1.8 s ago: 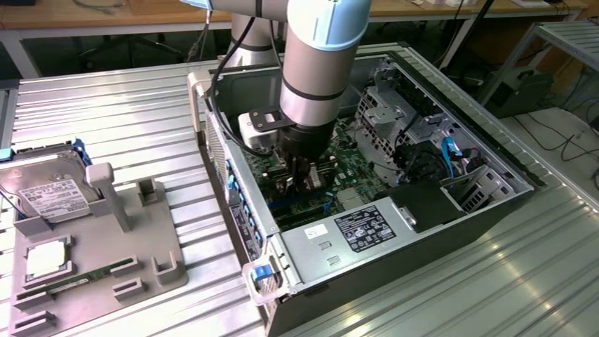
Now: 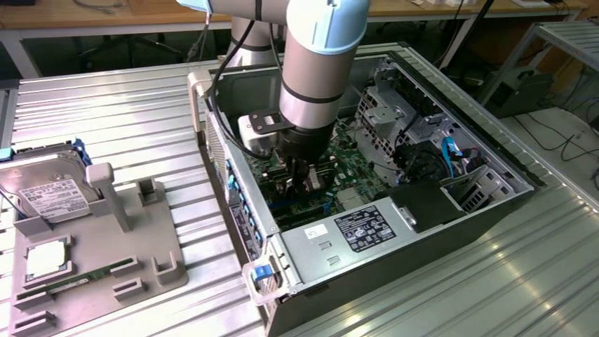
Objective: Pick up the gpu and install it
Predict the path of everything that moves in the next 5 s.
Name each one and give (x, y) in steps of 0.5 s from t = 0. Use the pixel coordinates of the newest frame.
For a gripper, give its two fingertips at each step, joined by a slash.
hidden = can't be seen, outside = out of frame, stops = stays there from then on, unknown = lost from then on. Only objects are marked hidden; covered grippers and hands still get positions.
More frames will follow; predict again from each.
gripper: (291, 187)/(295, 196) (291, 188)/(295, 197) (291, 188)/(295, 197) (291, 188)/(295, 197) (291, 188)/(295, 197) (290, 186)/(295, 199) (290, 185)/(296, 198) (291, 182)/(296, 195) (292, 178)/(298, 191) (294, 173)/(300, 186) (296, 166)/(302, 179)

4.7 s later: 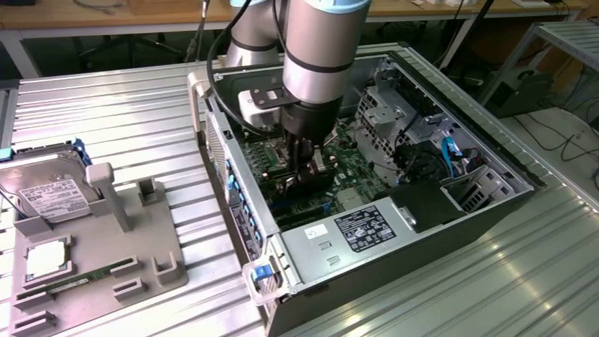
gripper: (295, 170)/(300, 183) (296, 166)/(302, 179) (297, 169)/(300, 176) (298, 172)/(299, 173) (298, 172)/(299, 173) (299, 172)/(299, 173) (302, 171)/(302, 172) (307, 170)/(307, 170) stops

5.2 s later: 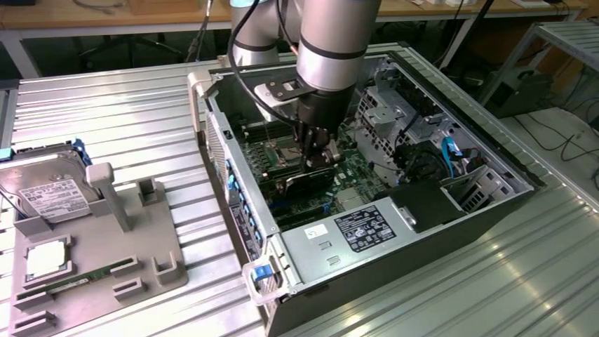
gripper: (307, 168)/(307, 169) (307, 169)/(307, 169) (305, 170)/(305, 170) (301, 170)/(301, 171) (296, 172)/(296, 172) (291, 173)/(291, 173) stops

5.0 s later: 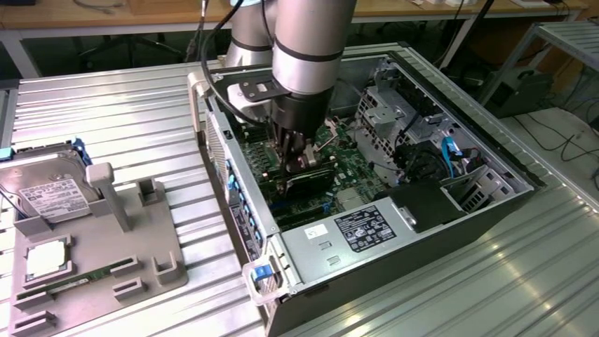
gripper: (288, 174)/(288, 175) (289, 169)/(289, 169) (289, 167)/(289, 167) (285, 168)/(285, 168) (280, 170)/(280, 170) (277, 170)/(277, 171) (274, 171)/(275, 171) (268, 172)/(268, 172) (261, 173)/(261, 173) (266, 172)/(266, 172) (262, 174)/(262, 174)

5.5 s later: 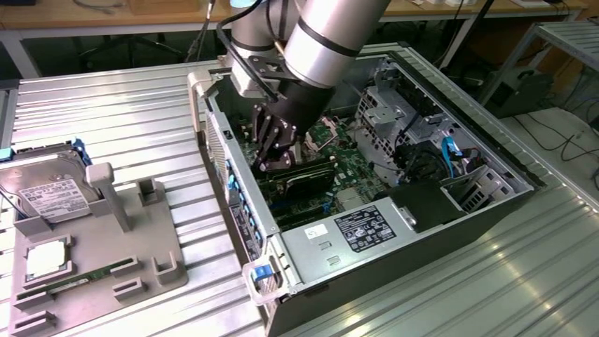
gripper: (257, 175)/(258, 175) (254, 177)/(254, 177) (252, 178)/(252, 179) (252, 180)/(253, 180) (259, 179)/(259, 180) (263, 180)/(264, 180) (268, 179)/(268, 180) (270, 178)/(270, 179) (268, 180)/(268, 180) stops

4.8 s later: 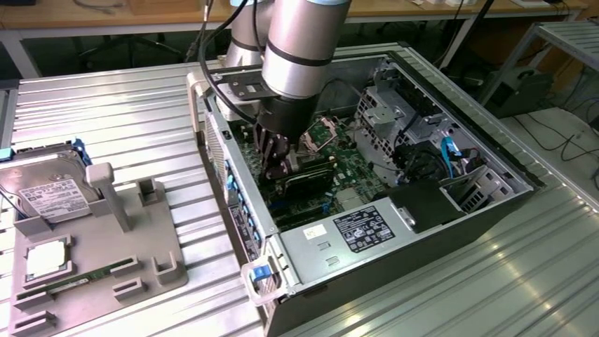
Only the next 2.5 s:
gripper: (267, 184)/(267, 184) (268, 181)/(268, 182) (269, 177)/(269, 178) (275, 176)/(275, 176) (288, 173)/(288, 173) (299, 170)/(299, 170)

